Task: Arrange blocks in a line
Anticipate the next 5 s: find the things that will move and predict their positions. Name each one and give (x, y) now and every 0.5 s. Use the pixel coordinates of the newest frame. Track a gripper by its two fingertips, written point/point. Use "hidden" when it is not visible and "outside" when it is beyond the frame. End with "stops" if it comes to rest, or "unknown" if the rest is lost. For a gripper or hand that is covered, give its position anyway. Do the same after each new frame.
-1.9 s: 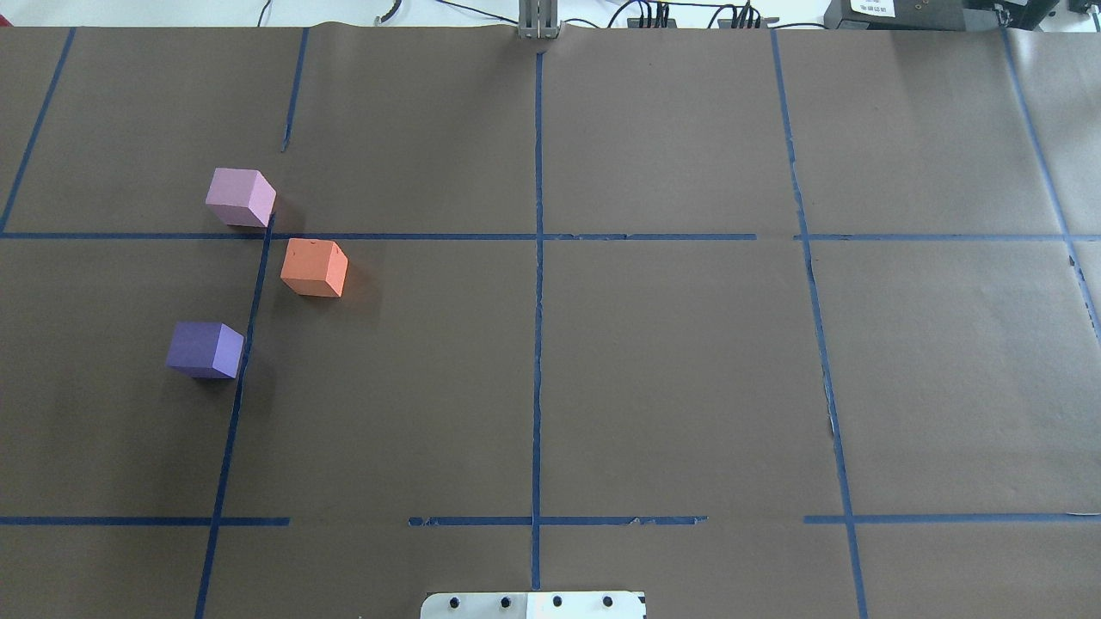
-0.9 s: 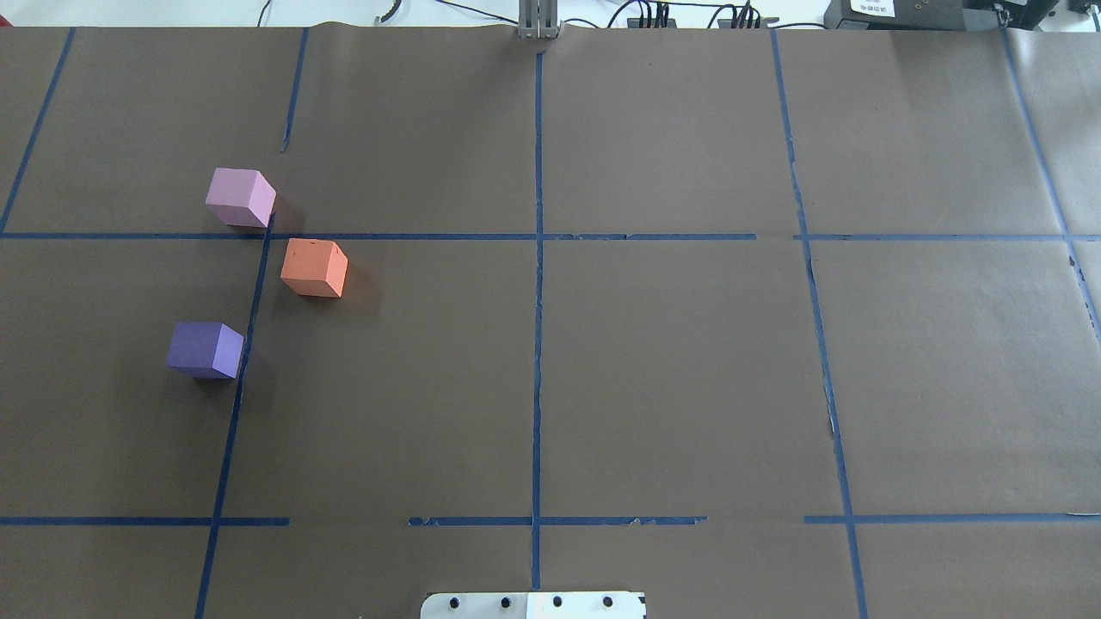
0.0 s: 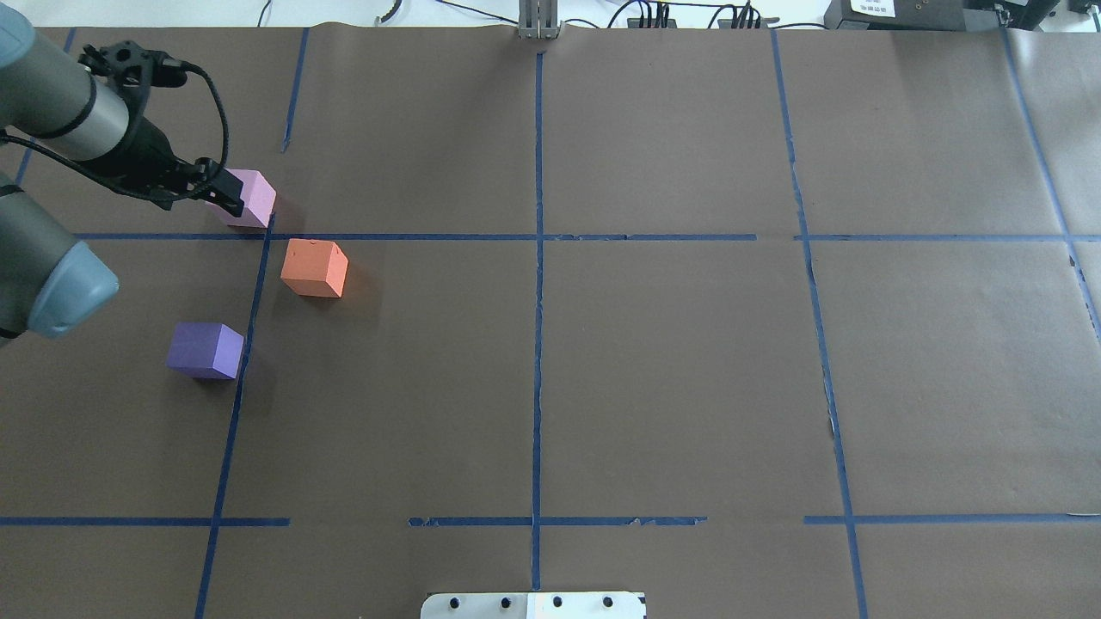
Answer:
orange block: (315, 268) (315, 268) (315, 268) (315, 268) (315, 268) (318, 268) (258, 250) (190, 229) (190, 234) (192, 241) (206, 255)
robot's left gripper: (171, 203)/(236, 210) (250, 234)/(312, 237) (265, 239)/(325, 242) (277, 249)/(336, 252) (282, 263)/(341, 266) (297, 268)/(335, 269) (263, 222)/(301, 221) (171, 230)/(212, 228) (167, 237)/(208, 237) (171, 242)/(211, 241) (181, 252)/(219, 252)

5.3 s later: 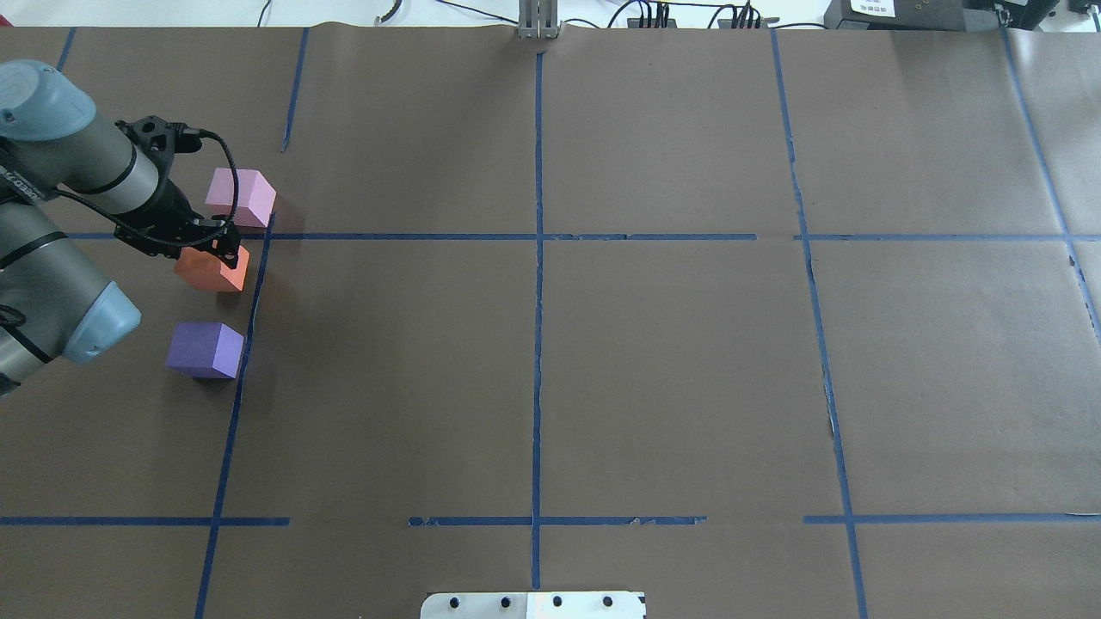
robot's left gripper: (195, 264)/(232, 265) (203, 272)/(239, 273) (203, 275)/(239, 276) (192, 272)/(246, 273) (188, 270)/(249, 271) (187, 261)/(248, 262) (175, 249)/(239, 249) (119, 209)/(190, 205) outside/(50, 181) outside outside

